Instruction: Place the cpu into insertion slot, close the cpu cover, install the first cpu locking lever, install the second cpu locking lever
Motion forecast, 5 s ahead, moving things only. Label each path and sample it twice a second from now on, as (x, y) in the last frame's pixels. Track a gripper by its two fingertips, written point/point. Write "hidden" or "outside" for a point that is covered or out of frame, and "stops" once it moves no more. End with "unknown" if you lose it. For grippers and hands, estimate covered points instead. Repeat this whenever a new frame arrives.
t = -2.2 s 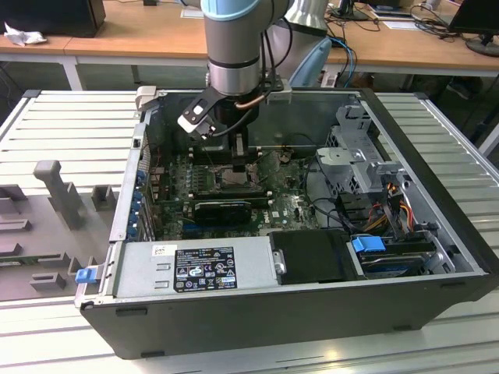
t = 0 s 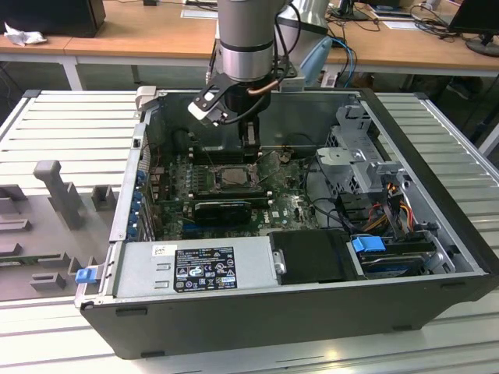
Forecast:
gripper: (249, 163)/(249, 163) (249, 163)/(249, 163) (250, 157)/(250, 157) (250, 155)/(250, 155) (250, 153)/(250, 153) (251, 151)/(251, 151) (251, 151)/(251, 151) (252, 151)/(252, 151) stops

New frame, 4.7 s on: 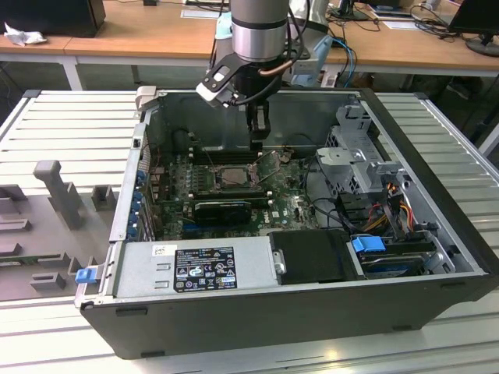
gripper: (256, 151)/(256, 150) (257, 149)/(256, 149) (258, 149)/(258, 149) (260, 149)/(259, 149) (261, 149)/(261, 149) (262, 149)/(262, 149) (263, 149)/(263, 149) (266, 149)/(266, 149) (269, 152)/(269, 151) stops

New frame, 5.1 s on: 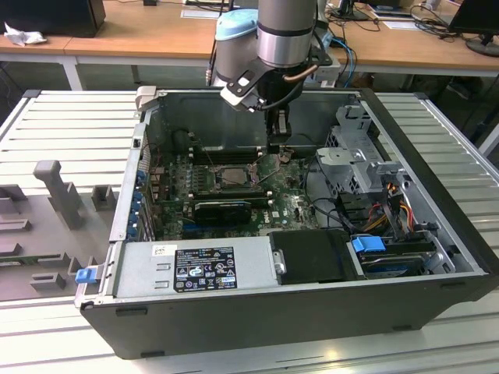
metal CPU socket cover: (267, 167) (267, 167) (267, 167) (267, 167) (264, 166) (261, 166) (259, 165) (254, 164) (241, 169) (236, 173) (235, 177)
gripper: (272, 153)/(272, 153) (275, 154)/(275, 154) (281, 156)/(281, 156) (287, 158)/(287, 158) (288, 162)/(288, 162) (286, 163)/(286, 163) (279, 163)/(279, 163) (269, 163)/(269, 163) (259, 164)/(259, 164) (251, 165)/(251, 165) (248, 169)/(248, 169)

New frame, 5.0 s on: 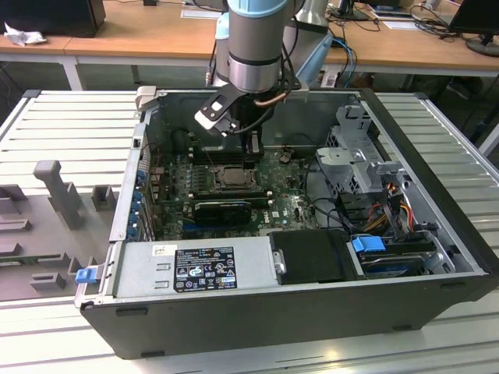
gripper: (248, 169)/(248, 169) (245, 170)/(244, 170) (240, 170)/(240, 170) (237, 170)/(237, 170) (235, 170)/(235, 170) (235, 169)/(235, 168) (235, 166)/(235, 166) (235, 163)/(235, 163) (236, 157)/(236, 157) (236, 151)/(236, 151) (237, 146)/(236, 145)

